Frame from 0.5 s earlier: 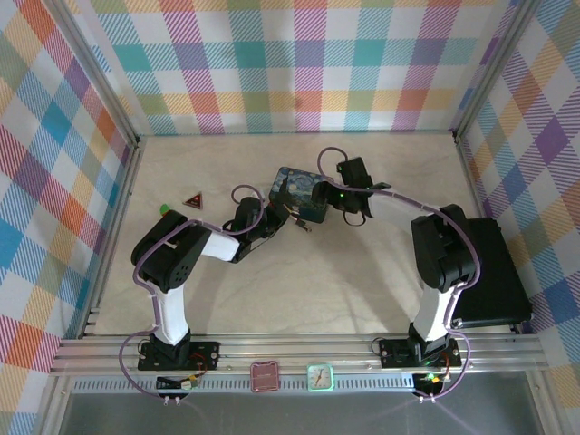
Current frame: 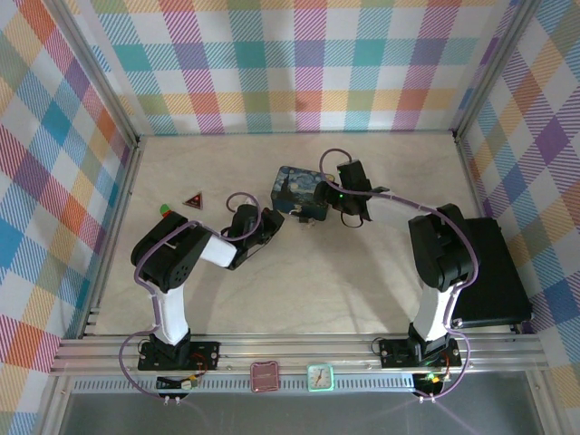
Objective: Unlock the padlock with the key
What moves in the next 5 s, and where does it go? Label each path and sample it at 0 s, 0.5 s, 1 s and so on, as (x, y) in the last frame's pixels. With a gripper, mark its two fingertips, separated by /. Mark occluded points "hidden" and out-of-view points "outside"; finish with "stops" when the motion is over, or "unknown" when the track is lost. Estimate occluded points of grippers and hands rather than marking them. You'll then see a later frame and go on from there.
Starry Night tin box: (302, 193) (303, 193) (304, 194) (305, 194) (306, 193) (311, 187) stops
small black padlock: (304, 218) (304, 218) (304, 218) hidden hidden hidden (284, 224) stops
small silver keys: (309, 224) (309, 225) (310, 226) hidden hidden hidden hidden (290, 215) stops
robot's left gripper: (282, 215)/(282, 215) (284, 215)/(288, 211) (281, 222)/(288, 215) (255, 200)/(265, 191) (267, 192)/(276, 183) (283, 194)/(291, 186) (274, 188)/(281, 179) (244, 165)/(256, 157) (169, 210)/(201, 197) (166, 226)/(197, 216) (174, 220)/(205, 214)
robot's right gripper: (321, 194)/(339, 201) (321, 194)/(340, 202) (326, 198)/(348, 201) (293, 237)/(316, 233) (292, 229)/(316, 224) (279, 220)/(301, 215) (278, 220)/(300, 215) (300, 207)/(325, 202) (373, 217)/(401, 216) (387, 207)/(418, 209) (387, 205)/(417, 206)

